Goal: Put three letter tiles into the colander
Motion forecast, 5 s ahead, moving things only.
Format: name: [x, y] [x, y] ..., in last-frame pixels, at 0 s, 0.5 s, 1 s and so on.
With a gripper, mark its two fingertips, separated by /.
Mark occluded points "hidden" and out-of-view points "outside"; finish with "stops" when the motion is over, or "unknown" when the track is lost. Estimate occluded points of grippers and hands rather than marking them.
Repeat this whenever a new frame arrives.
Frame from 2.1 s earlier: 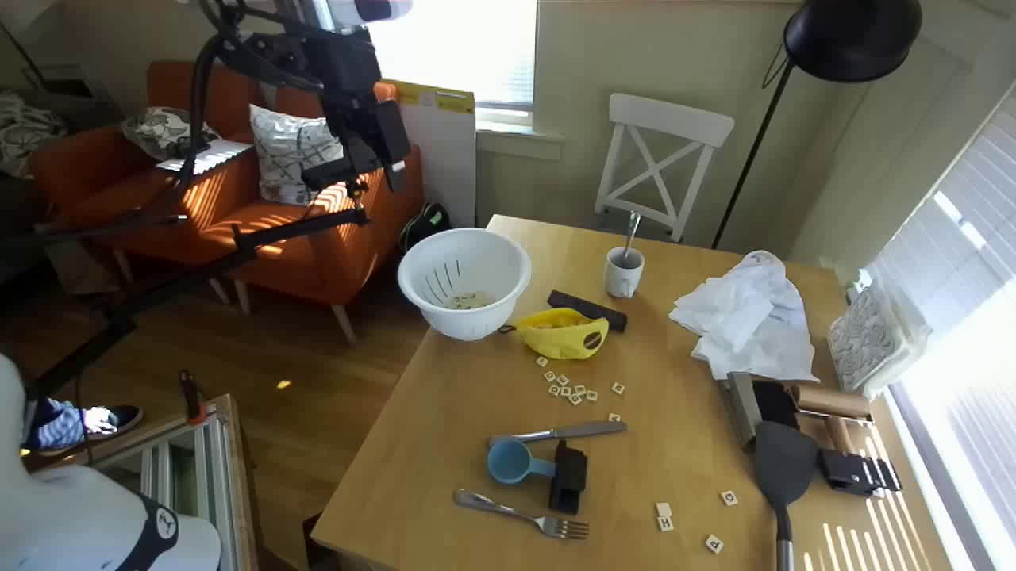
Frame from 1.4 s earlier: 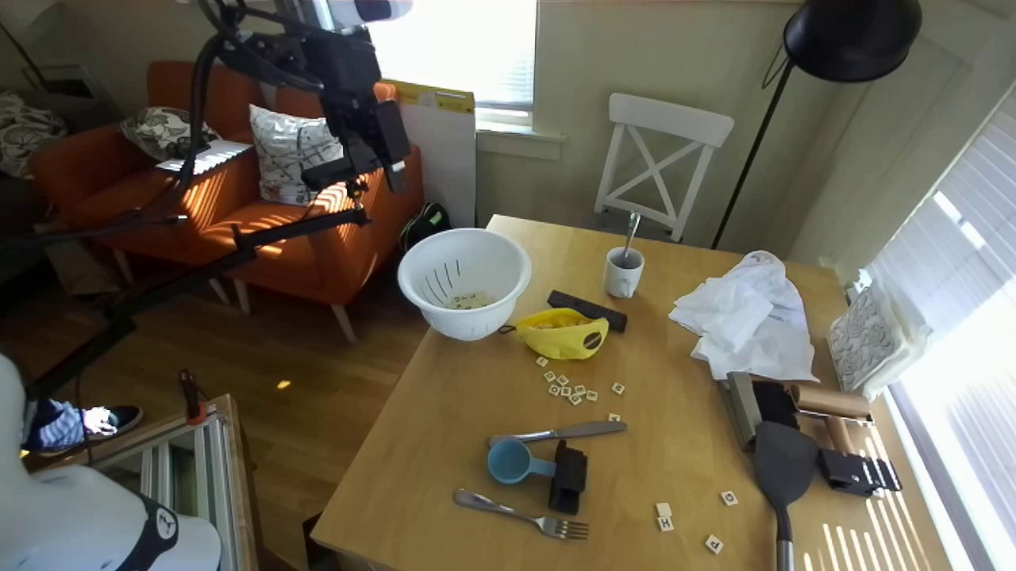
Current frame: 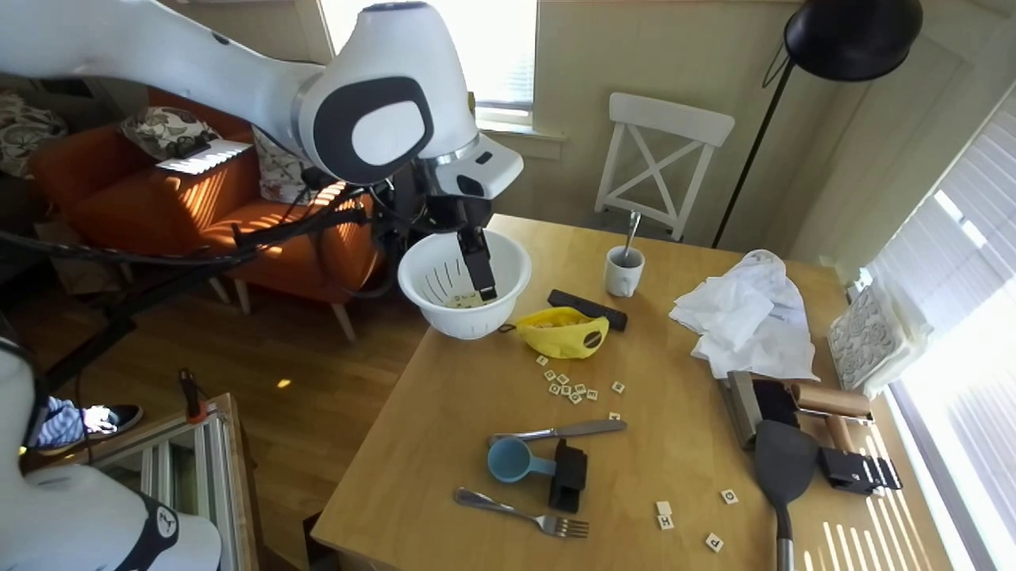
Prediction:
gripper: [492, 298]/[482, 261] [508, 307]/[502, 268] [542, 352]/[539, 309] [569, 370]/[564, 329] [604, 374]/[601, 334] [607, 381]/[605, 341] [609, 386]/[611, 347] [615, 395]/[624, 358] [616, 404]/[627, 371] [619, 398]/[625, 380] [614, 396]/[618, 386]

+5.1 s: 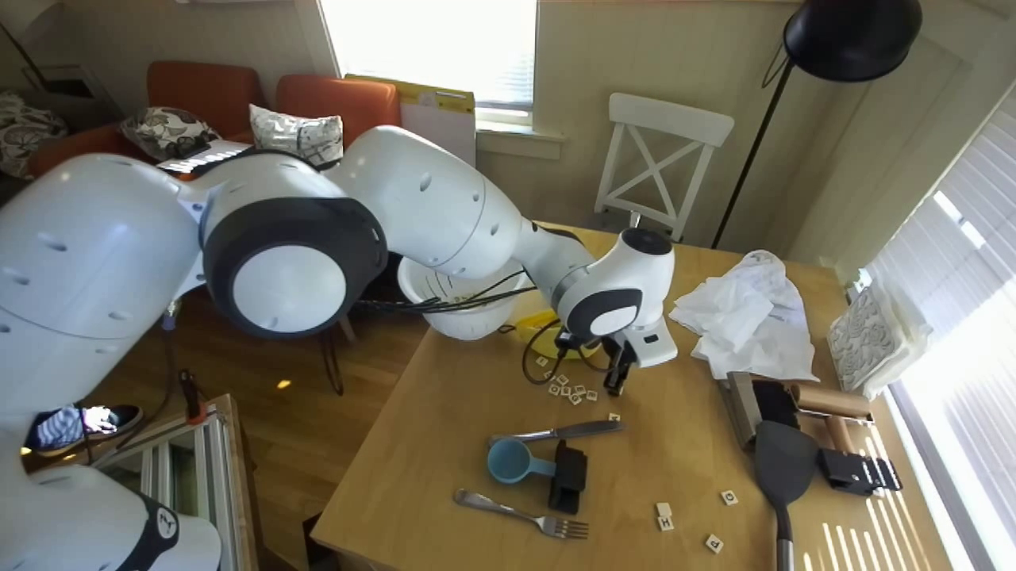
cream letter tile: [618, 387] [628, 337] hidden hidden hidden hidden hidden [465, 301] stops
gripper: [614, 395]/[617, 387] [626, 347]/[627, 339] [601, 258]/[599, 248] [548, 217]/[544, 207] [485, 228]/[481, 217] [427, 250]/[416, 216] [445, 264]/[430, 219] [549, 297]/[530, 252] [631, 362]/[611, 317] [637, 370]/[618, 327] [609, 397]/[604, 353]

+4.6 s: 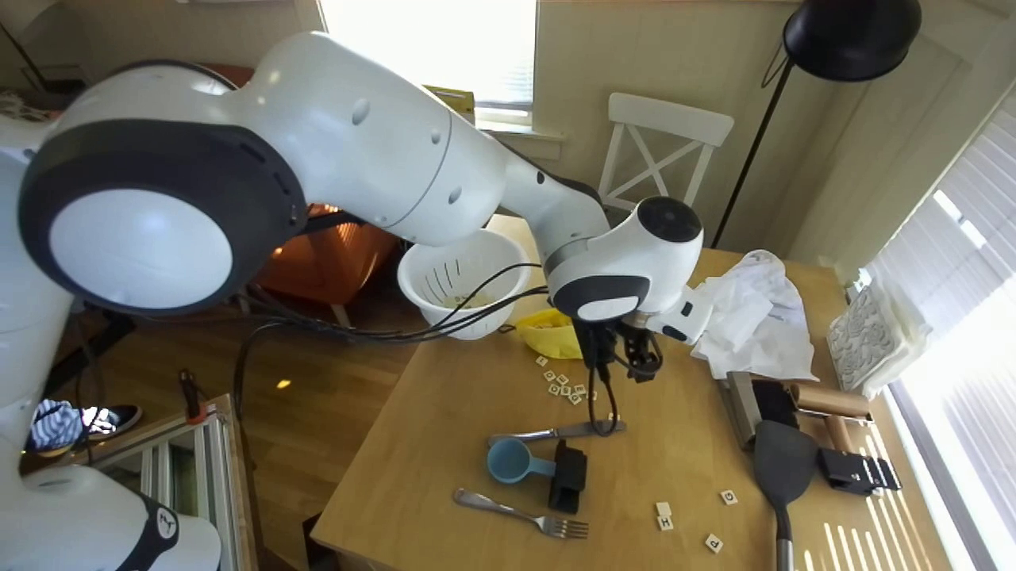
gripper: [633, 376]/[616, 333] [605, 396]/[602, 354] [596, 407]/[597, 365] [593, 410]/[594, 378] [587, 413]/[587, 383] [593, 412]/[593, 382] [594, 415]/[594, 389] [594, 406]/[594, 396] [602, 378]/[601, 369] [596, 284]/[595, 274] [550, 206]/[548, 195]

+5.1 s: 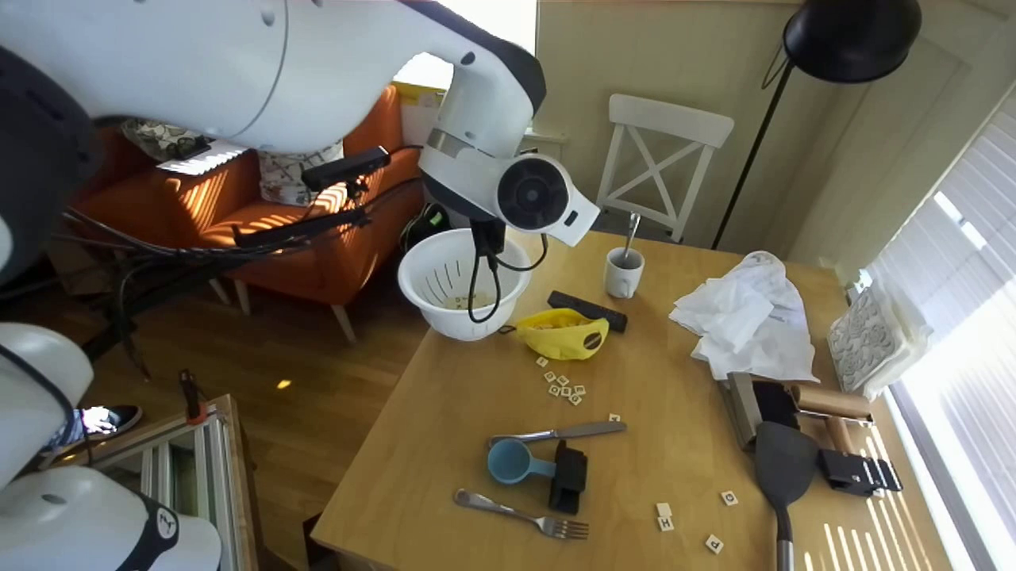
gripper: [539, 201]/[537, 190] [486, 239]/[482, 215] [444, 268]/[444, 225] [497, 258]/[486, 212] [570, 285]/[552, 237] [608, 342]/[587, 296] [613, 362]/[592, 319] [595, 387]/[573, 347] [593, 377]/[569, 342] [593, 386]/[572, 350] [594, 394]/[577, 364]

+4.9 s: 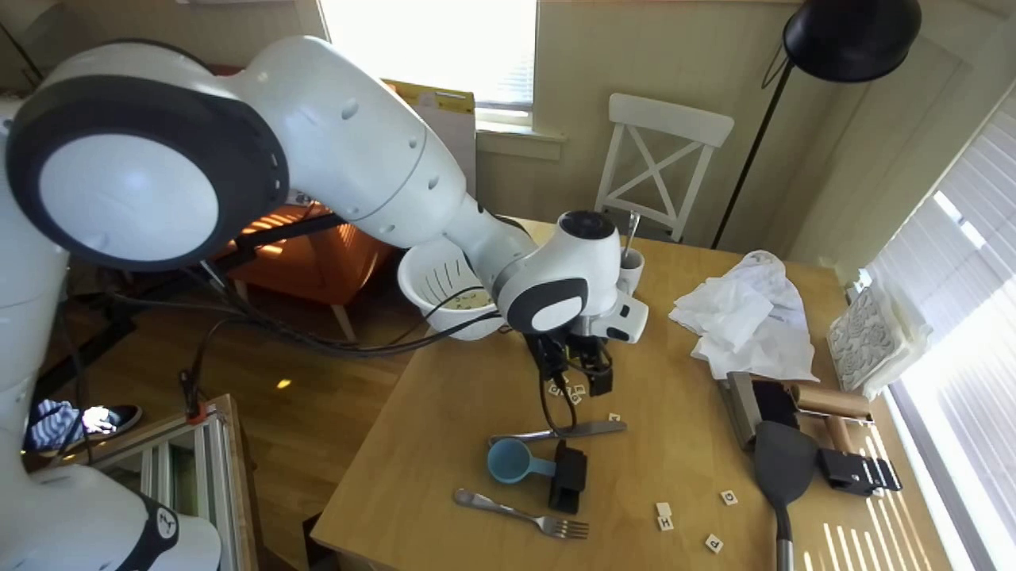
cream letter tile: [575, 398] [575, 398] [575, 398] [575, 398] [540, 405] [494, 414] stops
gripper: [595, 394]/[576, 359] [590, 395]/[577, 371] [590, 398]/[576, 373] [592, 399]/[582, 382] [591, 395]/[587, 388] [601, 363]/[601, 363] [605, 366]/[598, 353] [594, 381]/[582, 347] [585, 394]/[572, 355] [590, 405]/[580, 374] [588, 408]/[578, 377]

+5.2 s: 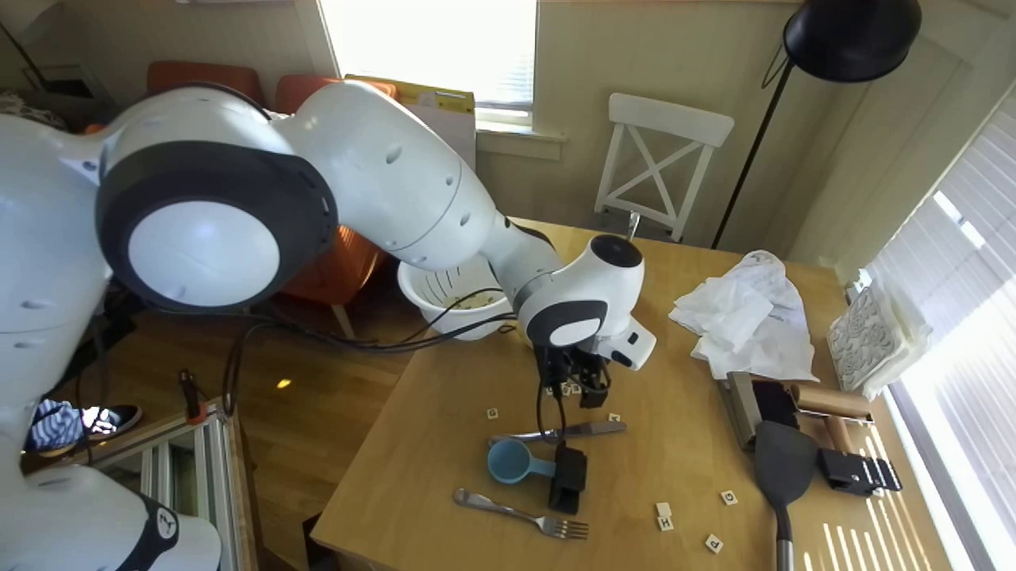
cream letter tile: [576, 389] [576, 389] [576, 389] [576, 389] [575, 389] [574, 390] [553, 393] [516, 397] [478, 402] stops

